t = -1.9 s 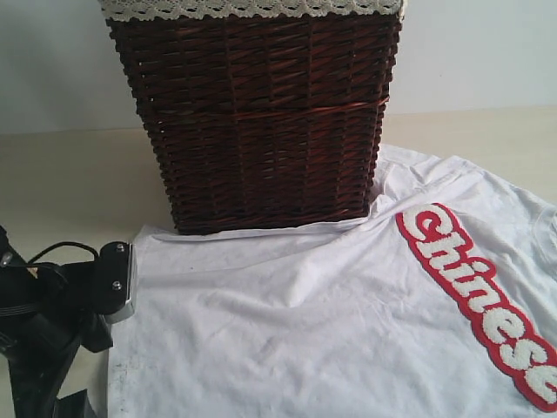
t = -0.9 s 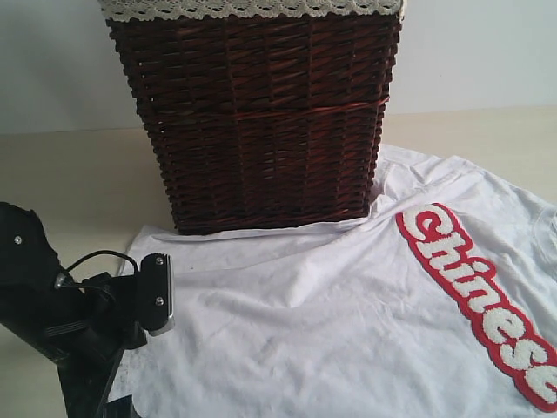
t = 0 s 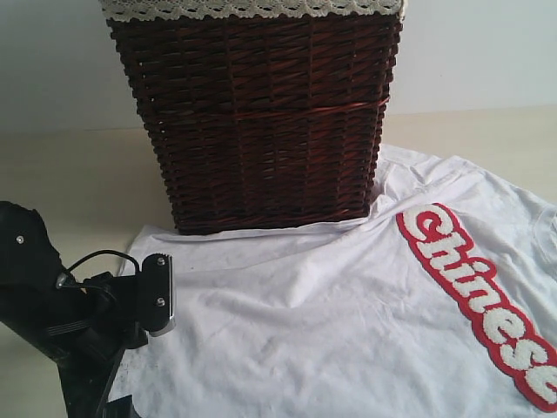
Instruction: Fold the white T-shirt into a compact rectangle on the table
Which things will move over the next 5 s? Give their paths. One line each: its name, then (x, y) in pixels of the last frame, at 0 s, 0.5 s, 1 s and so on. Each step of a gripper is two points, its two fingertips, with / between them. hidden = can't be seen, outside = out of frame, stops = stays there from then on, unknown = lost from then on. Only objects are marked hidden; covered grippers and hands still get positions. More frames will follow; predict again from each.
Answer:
dark wicker basket with lace trim: (260, 109) (260, 109) (260, 109) (237, 109) (214, 109) (193, 110) stops
robot's right gripper: outside outside (544, 129)/(544, 128) (411, 80)/(412, 80) (352, 80)/(352, 80) (414, 112)/(414, 112) (397, 179)/(397, 179) (386, 182)/(386, 182) (355, 176)/(355, 177) (339, 146)/(339, 147) (517, 206)/(517, 206)

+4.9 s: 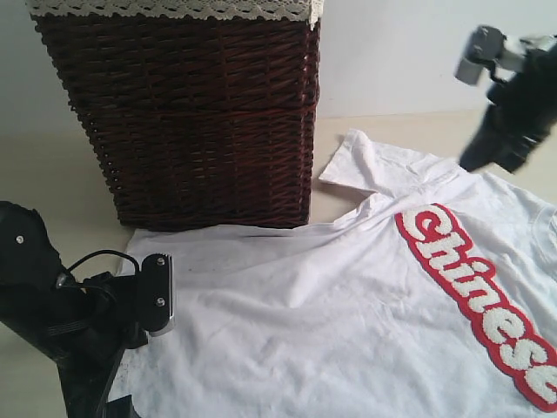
robot's right gripper: (471, 173)/(471, 172) outside outside outside outside outside outside outside outside outside outside

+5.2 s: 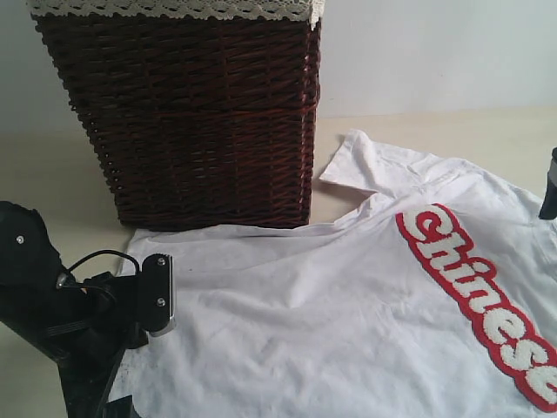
white T-shirt with red lettering: (355, 307) (359, 307) (361, 308) (362, 309) (363, 309) (363, 309) (363, 309) (363, 310) (358, 299) (346, 268) (333, 237)
robot's left gripper: (142, 349)/outside (142, 349)/outside (142, 349)/outside (142, 349)/outside (142, 351)/outside (142, 351)/outside (142, 351)/outside (142, 362)/outside (143, 387)/(143, 394) (125, 327)/(125, 334) (3, 221)/(4, 229)
robot's right gripper: outside/(549, 218) outside outside outside outside outside outside outside outside outside outside

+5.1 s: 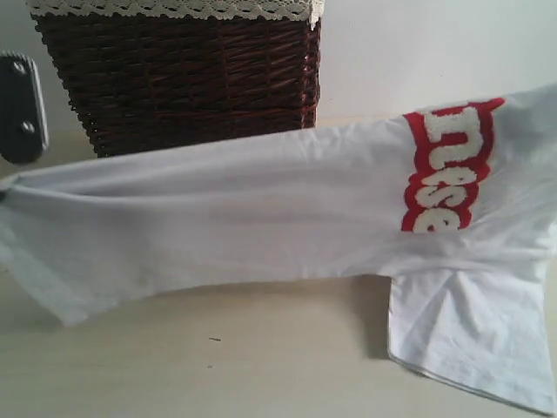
white T-shirt with red lettering: (331, 231) (292, 141) (272, 255) (312, 371) (329, 381) (421, 389) (525, 400) (434, 373) (313, 344) hidden (305, 361)
robot's left gripper: outside outside outside outside outside outside outside outside outside outside (18, 277)/(22, 283)

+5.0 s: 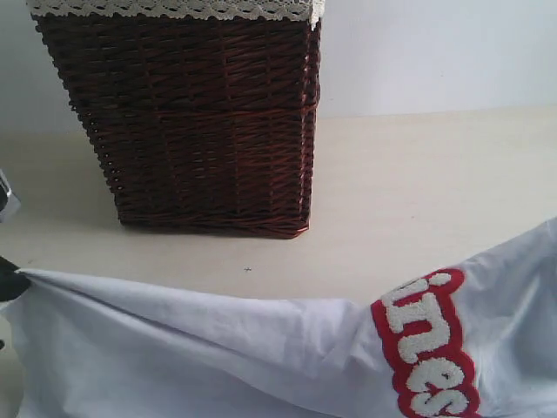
white T-shirt with red lettering: (305, 361) (300, 335) (294, 334) (294, 334) (294, 334) (294, 334) (294, 334) (294, 334) (294, 334) (294, 334) (302, 329)
robot's left gripper: (18, 277)/(22, 283) (43, 187)/(96, 251) outside outside outside outside stops
robot's right gripper: outside outside outside outside outside outside outside outside (509, 290)/(531, 282) (517, 314)/(525, 310) (510, 224)/(511, 224)

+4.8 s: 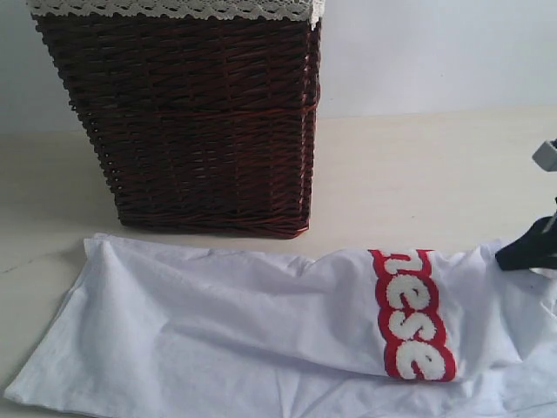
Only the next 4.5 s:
white T-shirt with red lettering: (294, 334) (314, 323) stops
robot's right gripper: (498, 261)/(499, 261) (516, 199)/(528, 196) (493, 155)/(528, 141) outside/(448, 401) outside outside outside (424, 303)/(424, 302) (390, 255)/(403, 230) (409, 296)/(432, 257)

